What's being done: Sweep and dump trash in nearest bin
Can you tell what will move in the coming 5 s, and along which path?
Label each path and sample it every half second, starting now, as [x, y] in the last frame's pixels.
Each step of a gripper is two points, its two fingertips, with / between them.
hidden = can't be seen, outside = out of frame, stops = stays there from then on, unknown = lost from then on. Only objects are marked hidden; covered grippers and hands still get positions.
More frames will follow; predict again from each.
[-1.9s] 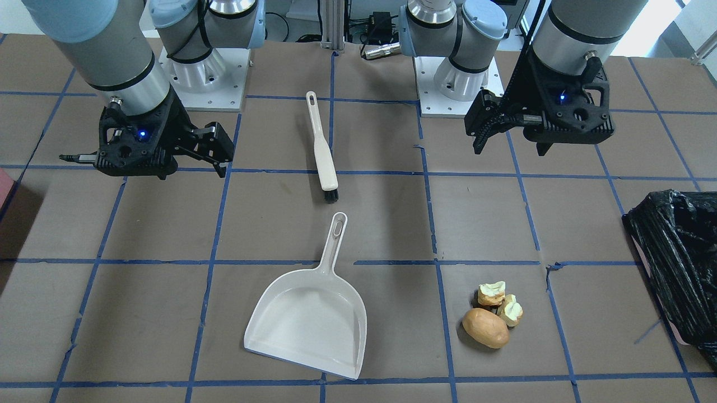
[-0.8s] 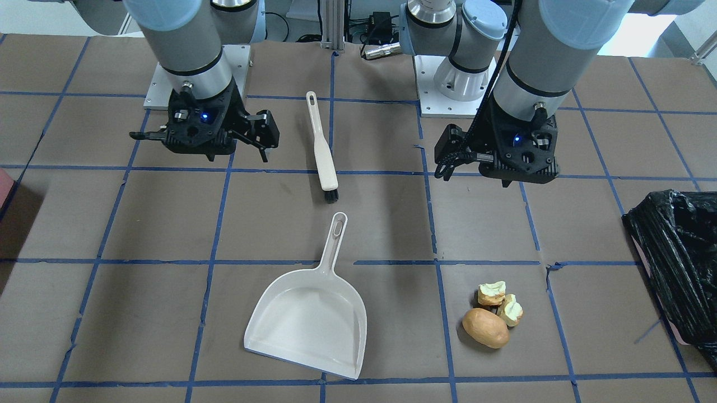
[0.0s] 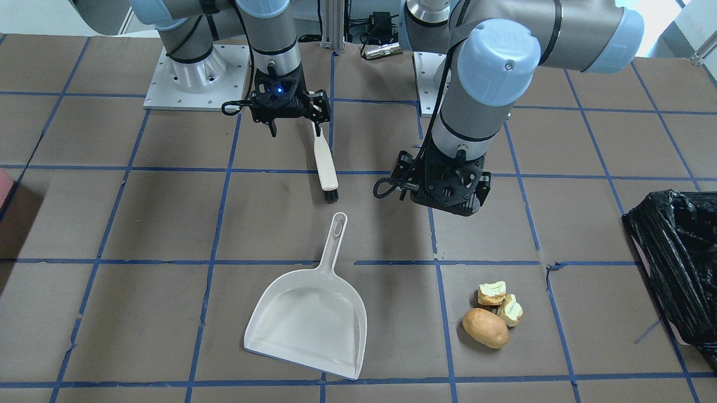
white plastic dustpan: [310, 312] [310, 312] [310, 312] [310, 312] [310, 313] [308, 313] [307, 314] [321, 323] [364, 330] [425, 321] [473, 303]
robot's left gripper: [451, 208]/[403, 195] [398, 241]/[353, 225] [359, 241]/[318, 225] [350, 232]/[311, 216] [354, 233]/[316, 219] [350, 232]/[319, 222] [344, 232]/[325, 226] [343, 235]/[329, 231] [393, 244]/[377, 240] [466, 232]/[449, 226] [517, 219]/[501, 210]
robot's right gripper: [317, 135]/[277, 135] [334, 127]/[297, 130] [334, 124]/[298, 127] [337, 118]/[302, 120] [334, 118]/[300, 120] [333, 118]/[299, 121] [334, 118]/[303, 121] [334, 116]/[302, 120] [334, 117]/[302, 121] [328, 121]/[312, 123] [329, 122]/[320, 123]

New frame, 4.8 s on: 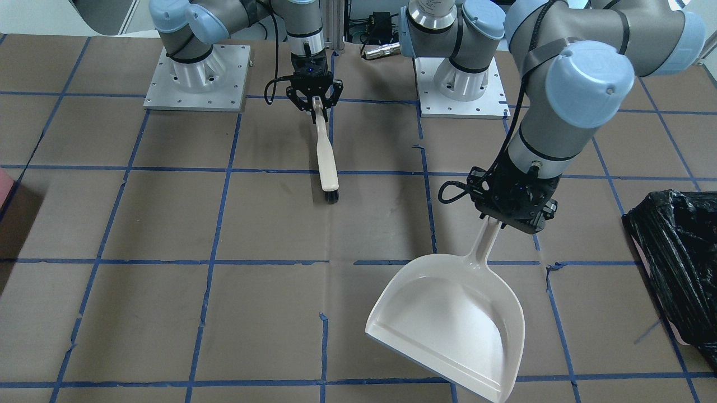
white hand brush with black bristles: [326, 152] [342, 158] [362, 183] [386, 242] [405, 283] [419, 302] [432, 322] [454, 315] [479, 299] [503, 283] [511, 265]
white plastic dustpan: [451, 315] [498, 290] [539, 272] [569, 266] [584, 267] [579, 277] [574, 286] [568, 290] [562, 292] [557, 293] [557, 293]
brown potato: hidden hidden [485, 328] [485, 328] [485, 328] [485, 328] [485, 328] [495, 336] [509, 347] [523, 357] [523, 355]
orange-crusted bread chunk: hidden hidden hidden hidden [491, 293] [491, 293] [491, 293] [497, 292] [505, 290] [513, 289] [520, 279]
pale yellow food chunk: hidden hidden hidden hidden [510, 310] [510, 310] [510, 310] [514, 314] [519, 320] [524, 326] [527, 324]
robot's left gripper: [496, 224]/[480, 216] [551, 215]/[535, 205] [615, 194]/[601, 182] [651, 193]/[638, 182] [657, 215]/[646, 203] [652, 242]/[642, 229] [655, 252]/[646, 238] [644, 250]/[633, 237] [637, 250]/[627, 238] stops
robot's right gripper: [325, 122]/[316, 123] [339, 121]/[329, 122] [361, 143]/[351, 145] [390, 198]/[378, 199] [406, 237]/[394, 238] [422, 270]/[410, 271] [429, 273]/[417, 274] [446, 265]/[434, 266] [470, 258]/[459, 259] [498, 237]/[487, 237] [512, 222]/[500, 222]

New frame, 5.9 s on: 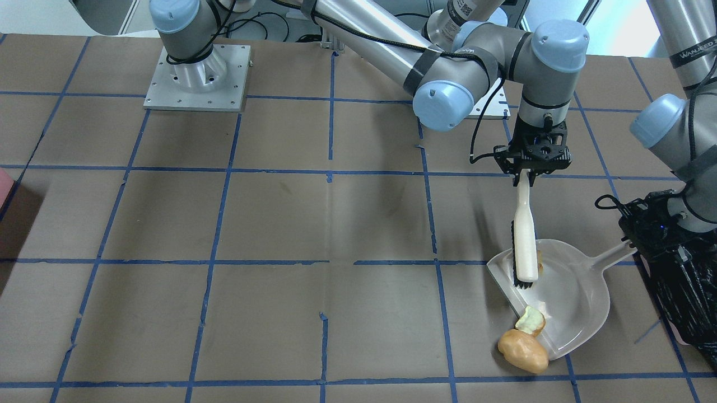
white hand brush with black bristles: [524, 233] [506, 273] [487, 314] [468, 354] [486, 339] [505, 324] [523, 305] [543, 273] [542, 273] [529, 290] [472, 324]
white plastic dustpan: [557, 293] [556, 296] [556, 299] [556, 301] [555, 302] [554, 302] [552, 302] [546, 302] [542, 302] [539, 302] [536, 303]
brown potato: [523, 351] [522, 353] [520, 354] [519, 355] [530, 353] [542, 351] [554, 345] [569, 332] [571, 326] [566, 323] [562, 323]
orange-crusted bread chunk: [531, 263] [529, 265] [527, 268] [524, 270] [524, 270] [524, 271] [525, 270] [529, 266] [525, 269] [518, 275] [512, 280]
pale yellow food chunk: [531, 321] [531, 323] [530, 325] [530, 327] [533, 321] [536, 315] [540, 307] [550, 294] [551, 290] [548, 292] [545, 294]
robot's left gripper: [633, 252]/[623, 239] [632, 252]/[622, 240] [629, 254]/[619, 242] [626, 255]/[615, 242] [625, 255]/[615, 243] [625, 255]/[615, 243] [626, 254]/[615, 243] [623, 255]/[613, 243] [616, 256]/[606, 244] [613, 256]/[603, 244] [609, 258]/[599, 245]
robot's right gripper: [527, 186]/[515, 186] [497, 211]/[484, 211] [457, 274]/[444, 275] [456, 294]/[444, 296] [479, 279]/[467, 282] [480, 283]/[469, 286] [503, 257]/[492, 260] [524, 227]/[513, 229] [532, 211]/[522, 214] [518, 228]/[507, 230] [469, 265]/[456, 267]

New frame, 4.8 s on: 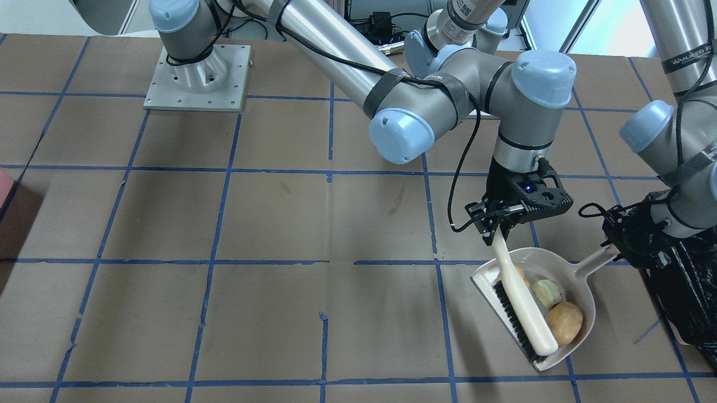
white hand brush with black bristles: [522, 299] [415, 352] [371, 301] [333, 239] [308, 186] [333, 172] [332, 174] [331, 177] [330, 179] [330, 173] [329, 168]
white plastic dustpan: [538, 302] [534, 303] [575, 300] [621, 296] [668, 285] [710, 245] [713, 233] [715, 221] [716, 210] [716, 207] [716, 204]
brown potato: [563, 322] [559, 323] [605, 316] [655, 309] [696, 302] hidden hidden hidden hidden hidden hidden
orange-crusted bread chunk: [514, 279] [509, 282] [545, 282] [586, 282] [630, 275] [684, 241] [694, 229] [703, 217] [711, 206] stops
pale yellow food chunk: [547, 293] [543, 294] [580, 291] [622, 287] [666, 276] [714, 241] hidden hidden hidden hidden hidden
robot's left gripper: [612, 257]/[602, 244] [605, 258]/[595, 246] [613, 259]/[602, 247] [655, 248]/[640, 237] [696, 219]/[680, 211] outside outside outside outside outside outside
robot's right gripper: [500, 240]/[488, 243] [419, 288]/[405, 288] [335, 282]/[321, 282] [317, 199]/[304, 197] [320, 130]/[308, 130] [333, 131]/[322, 131] [330, 136]/[319, 137] [330, 139]/[320, 139] [332, 142]/[322, 143] [334, 137]/[324, 138] [332, 131]/[323, 131]

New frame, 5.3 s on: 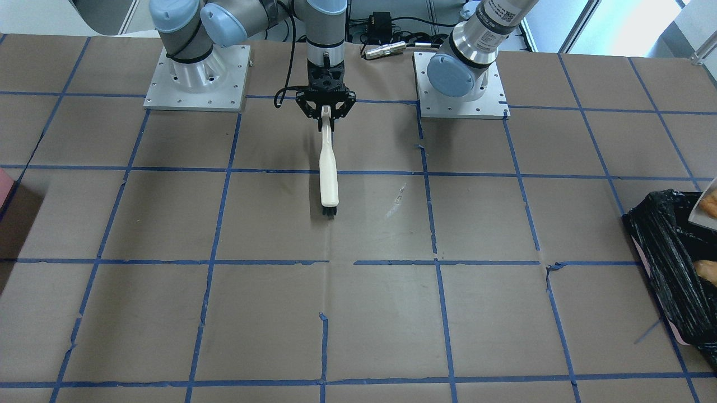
white plastic dustpan: [716, 201] [716, 194] [716, 188] [716, 192] [716, 193] [716, 193] [716, 191] [716, 187] [686, 212] [637, 253] [577, 291]
orange-crusted bread chunk: [714, 203] [714, 197] [715, 192] [715, 197] [706, 216] [693, 240] [688, 251] stops
robot's left gripper: outside outside outside outside outside outside outside outside outside outside [641, 220]/[623, 210]
robot's right gripper: [331, 131]/[321, 131] [333, 130]/[324, 130] [336, 130]/[326, 130] [334, 130]/[325, 131] [334, 130]/[324, 131] [334, 131]/[324, 131] [340, 130]/[317, 131] [347, 135]/[309, 136] [328, 130]/[285, 131] [260, 121]/[208, 122] [184, 114]/[126, 111]

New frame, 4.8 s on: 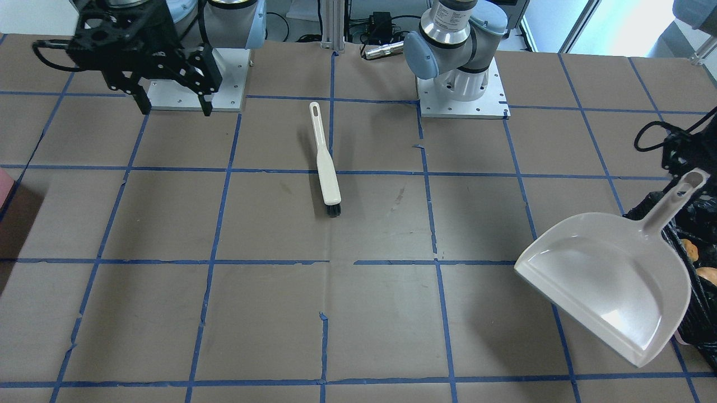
white plastic dustpan: [612, 275] [537, 309] [463, 342] [408, 347] [358, 347] [313, 345] [313, 341] [313, 336] stops
robot's left gripper: [686, 202]/[667, 191] [595, 239]/[577, 229] [502, 255]/[485, 249] [415, 267]/[399, 262] [362, 265]/[347, 263] [338, 258]/[323, 255] [337, 252]/[322, 249] [339, 247]/[318, 244] [404, 236]/[363, 233] [493, 180]/[443, 180] [520, 142]/[465, 143]
robot's right gripper: [210, 115]/[153, 113] [176, 122]/[116, 119] [175, 129]/[116, 122] [191, 124]/[138, 116] [190, 124]/[138, 115] [189, 125]/[136, 116] [188, 137]/[135, 129] [199, 151]/[144, 144] [209, 157]/[155, 152] stops

